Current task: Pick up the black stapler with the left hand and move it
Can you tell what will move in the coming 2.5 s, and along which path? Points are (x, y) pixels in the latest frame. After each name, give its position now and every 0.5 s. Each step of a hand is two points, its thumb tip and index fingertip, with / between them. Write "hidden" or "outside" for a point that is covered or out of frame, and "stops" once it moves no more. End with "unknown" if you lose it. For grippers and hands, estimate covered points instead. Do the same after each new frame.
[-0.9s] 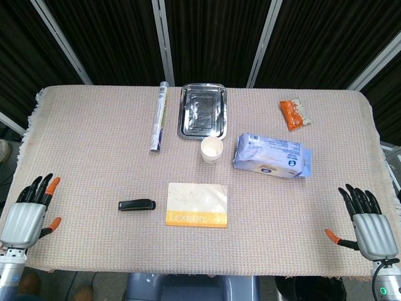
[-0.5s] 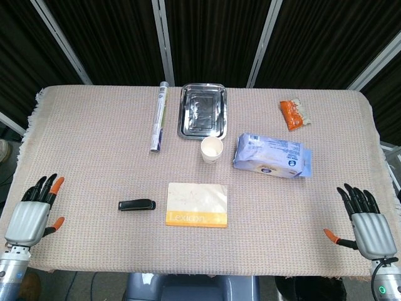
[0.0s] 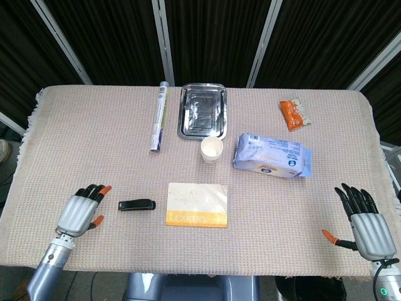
black stapler: (137, 205) (137, 205) (137, 206) (147, 208) (170, 209) (186, 207)
left hand: (102, 216)/(111, 186) (123, 214)/(130, 192) (133, 213)/(138, 195) (144, 214)/(150, 196) (168, 213)/(175, 196) (184, 212)/(192, 196)

